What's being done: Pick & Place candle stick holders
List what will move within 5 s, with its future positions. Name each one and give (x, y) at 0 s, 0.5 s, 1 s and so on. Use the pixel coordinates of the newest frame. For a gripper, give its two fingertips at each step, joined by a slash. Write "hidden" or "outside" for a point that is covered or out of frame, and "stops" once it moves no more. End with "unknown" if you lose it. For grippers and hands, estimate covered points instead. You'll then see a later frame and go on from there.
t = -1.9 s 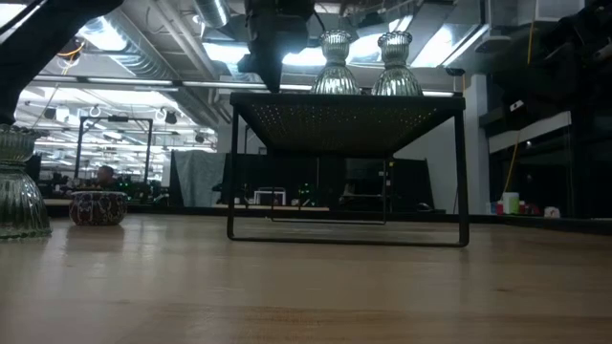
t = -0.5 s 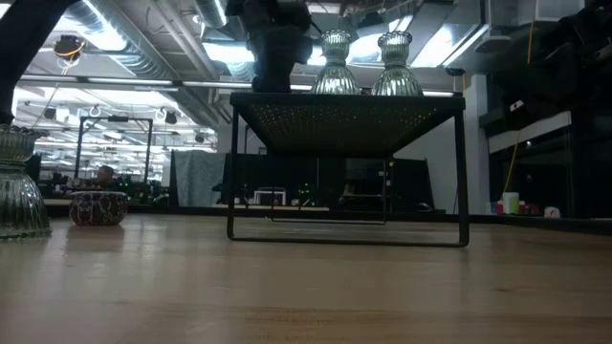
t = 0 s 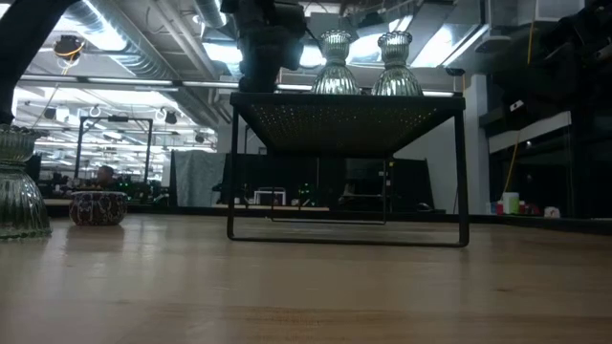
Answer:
robot's left gripper: (271, 112)/(271, 112) (256, 116)/(256, 116) (225, 124)/(225, 124) (188, 142)/(188, 141) (180, 151)/(174, 142) (159, 156)/(146, 143) (144, 158)/(124, 144) (140, 156)/(107, 141) (107, 182)/(69, 171) (96, 190)/(57, 183) (112, 194)/(77, 194)

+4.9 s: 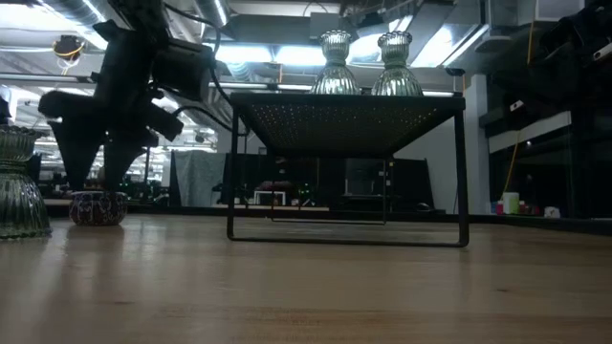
small patterned round candle holder: (98, 208) (98, 208) (98, 208) (98, 208) (100, 204) (106, 193) (111, 183) (132, 158) (173, 125) (218, 100) (255, 92)
robot's left gripper: (113, 193)/(78, 191) (108, 202)/(72, 202) (126, 208)/(93, 209) (124, 212)/(90, 214) (123, 212)/(91, 213) (118, 213)/(92, 212) (123, 199)/(100, 195) (148, 166)/(134, 157) (183, 133)/(178, 120) (224, 105)/(223, 90) (265, 103)/(264, 90)

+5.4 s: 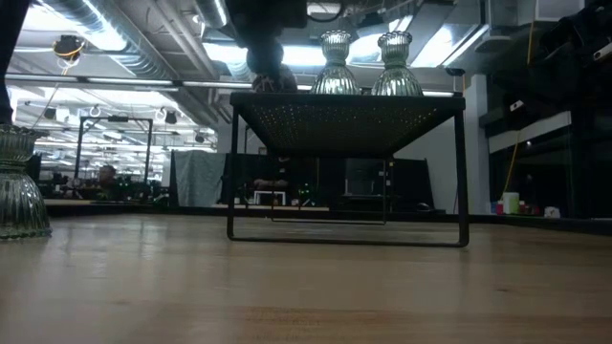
robot's left gripper: (282, 93)/(278, 79) (285, 104)/(283, 89) (290, 115)/(290, 105) (298, 113)/(297, 103) (294, 115)/(293, 106) (294, 115)/(293, 106) (294, 115)/(293, 106) (297, 118)/(296, 109) (295, 121)/(295, 111) (293, 117)/(292, 107) (282, 98)/(280, 85)

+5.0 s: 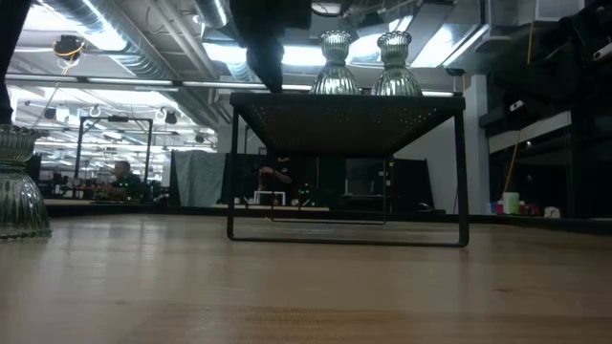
robot's left gripper: (282, 98)/(280, 85) (259, 91)/(249, 75) (214, 99)/(184, 80) (149, 115)/(86, 92) (99, 105)/(2, 73) (80, 113)/outside (63, 140)/outside (50, 168)/outside (50, 172)/outside (39, 165)/outside (30, 163)/outside

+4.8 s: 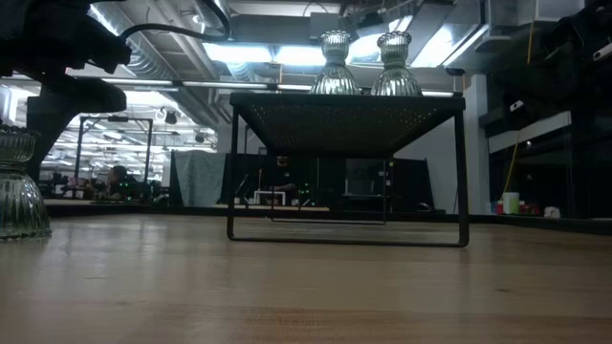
ribbed glass candlestick holder: (10, 183) (13, 178) (21, 156) (73, 92) (126, 52) (184, 39) (234, 44) (271, 56) (273, 63) (277, 63) (281, 65)
robot's left gripper: (33, 164)/outside (28, 163)/outside (40, 139)/outside (92, 74)/(60, 51) (132, 33)/(114, 4) (183, 24)/outside (239, 27)/(233, 5) (269, 41)/(265, 22) (272, 55)/(270, 37) (280, 53)/(278, 35) (287, 57)/(285, 39)

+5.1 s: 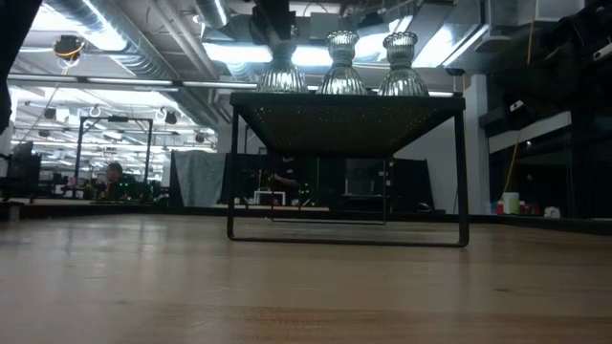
robot's left gripper: (287, 57)/(286, 39) (291, 56)/(290, 37) (289, 56)/(287, 37) (288, 57)/(287, 38) (287, 58)/(286, 39) (288, 61)/(286, 41) (291, 61)/(289, 41) (293, 59)/(291, 36) (264, 57)/(258, 31) (263, 51)/(259, 40) (267, 45)/(267, 44)

